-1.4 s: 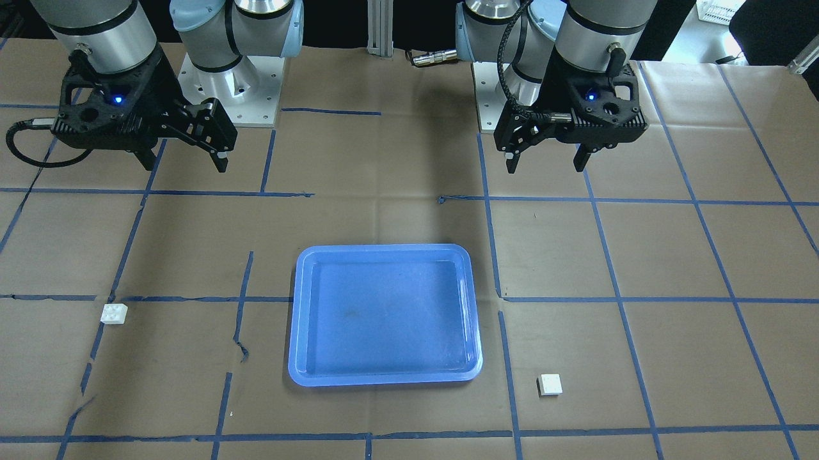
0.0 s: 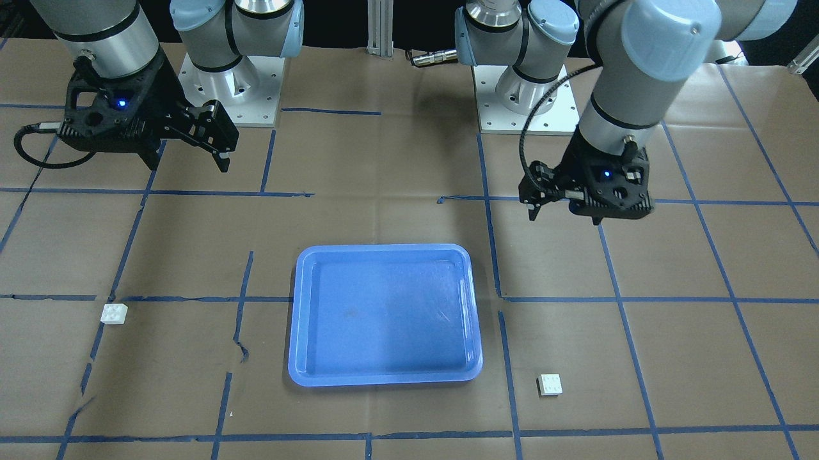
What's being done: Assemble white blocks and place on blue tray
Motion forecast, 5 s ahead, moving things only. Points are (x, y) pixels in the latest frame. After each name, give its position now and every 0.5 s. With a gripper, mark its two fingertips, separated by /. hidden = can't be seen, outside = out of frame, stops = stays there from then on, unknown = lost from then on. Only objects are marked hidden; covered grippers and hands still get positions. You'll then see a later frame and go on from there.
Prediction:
white block: (549, 385) (549, 385) (549, 385) (550, 385) (553, 387) (556, 388) (551, 386) (495, 363) (451, 342) (421, 322) (393, 303)
white block: (114, 313) (114, 313) (114, 313) (114, 313) (114, 313) (114, 313) (114, 313) (114, 313) (110, 312) (102, 310) (94, 308)
robot's left gripper: (590, 220)/(532, 216) (600, 293)/(548, 292) (588, 353)/(539, 352) (585, 371)/(537, 368) (581, 379)/(536, 375) (570, 380)/(542, 378) (569, 381)/(550, 378) (523, 364)/(505, 354) (439, 333)/(431, 317) (409, 320)/(408, 303) (400, 312)/(400, 296)
robot's right gripper: (225, 169)/(161, 167) (225, 165)/(160, 177) (209, 165)/(153, 201) (125, 183)/(90, 236) (59, 221)/(35, 275) (79, 271)/(60, 321) (103, 289)/(89, 337) (115, 287)/(103, 332) (118, 297)/(111, 323) (111, 303)/(106, 320) (97, 299)/(90, 317)

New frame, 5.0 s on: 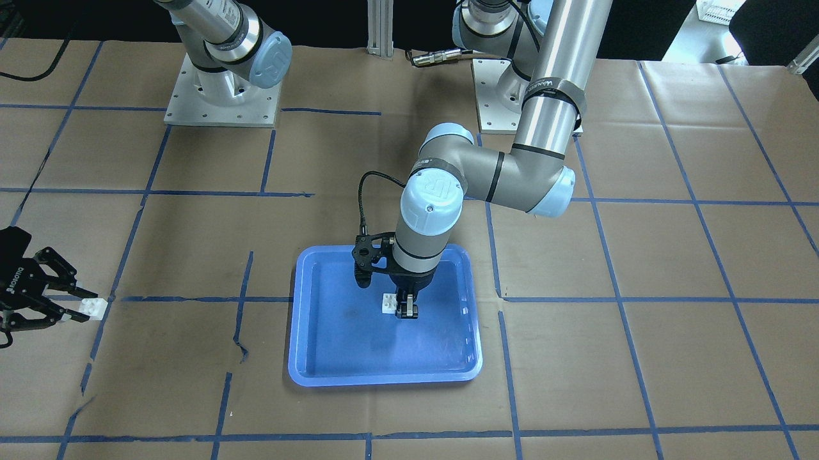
white block: (93, 308) (139, 301) (184, 295) (233, 291) (297, 297) (339, 298) (362, 297) (369, 297) (374, 297) stops
robot's left gripper: (400, 312)/(400, 296) (402, 310)/(399, 291) (406, 318)/(398, 279) (435, 273)/(421, 229) (483, 201)/(448, 162) (518, 184)/(459, 169) (525, 170)/(463, 167) (555, 165)/(492, 164) (576, 165)/(511, 163) stops
robot's right gripper: (97, 299)/(90, 318) (136, 287)/(130, 306) (185, 280)/(181, 298) (235, 285)/(232, 303) (310, 290)/(307, 308) (357, 286)/(354, 302) (367, 289)/(365, 305) (372, 290)/(371, 306) stops

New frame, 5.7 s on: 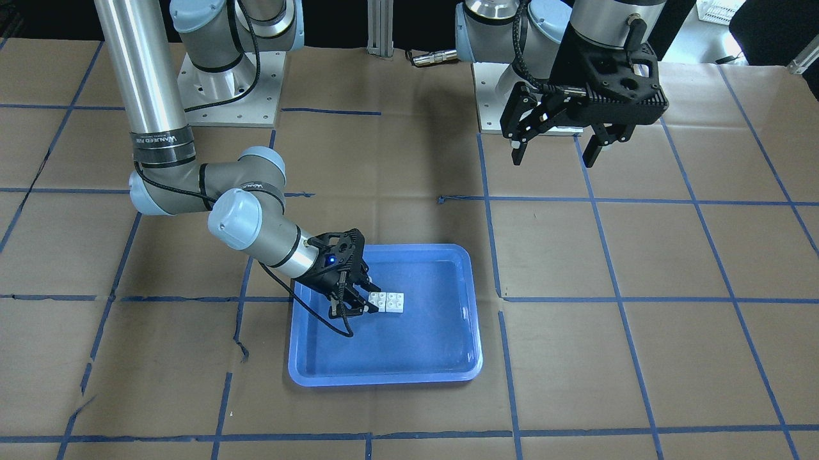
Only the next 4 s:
robot's right gripper: (378, 293)/(376, 309) (378, 294)/(376, 310) (378, 291)/(375, 312) (377, 286)/(370, 321) (355, 283)/(339, 329) (307, 256)/(273, 298) (258, 213)/(204, 237) (236, 164)/(173, 170) (229, 159)/(164, 162)

